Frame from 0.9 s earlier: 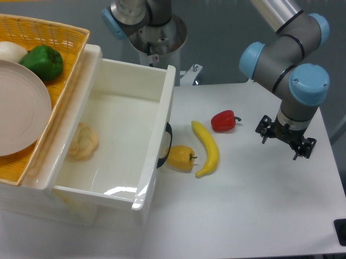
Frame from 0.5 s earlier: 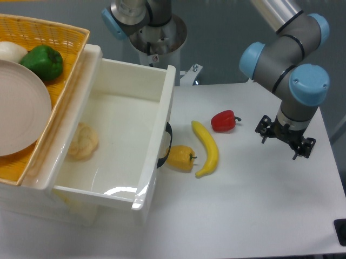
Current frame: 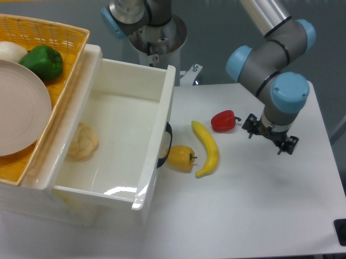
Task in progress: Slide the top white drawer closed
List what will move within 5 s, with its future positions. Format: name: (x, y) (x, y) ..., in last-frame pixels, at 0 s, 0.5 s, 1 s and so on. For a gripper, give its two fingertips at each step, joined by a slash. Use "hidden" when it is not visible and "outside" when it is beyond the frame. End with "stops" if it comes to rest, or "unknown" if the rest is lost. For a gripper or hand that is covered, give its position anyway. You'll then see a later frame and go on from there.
white drawer with black handle: (116, 135) (116, 135) (116, 135) (116, 135) (116, 135) (114, 135) (112, 134) (105, 133) (96, 132) (89, 131) (76, 129)
round bread roll: (82, 141) (82, 141) (82, 141) (82, 141) (82, 141) (80, 141) (79, 141) (72, 140) (65, 138) (58, 137) hidden
gripper: (278, 150)/(252, 135) (242, 157)/(230, 153) (215, 163)/(215, 163) (202, 154)/(202, 154) (187, 150)/(187, 150) (179, 150)/(179, 150) (171, 149)/(171, 149) (162, 146)/(162, 146) (154, 145)/(154, 145) (148, 143)/(148, 143) (135, 139)/(135, 139)

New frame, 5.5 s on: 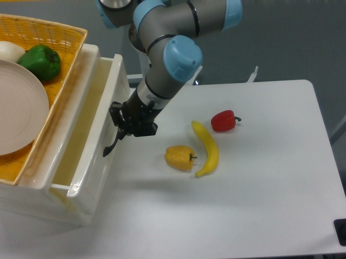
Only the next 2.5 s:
white drawer with black handle: (62, 127) (54, 126) (46, 124) stops
gripper: (120, 137)/(120, 137) (112, 131)/(112, 131) (104, 129)/(104, 129) (113, 132)/(109, 130) (186, 139)/(155, 128) (237, 144)/(206, 133)

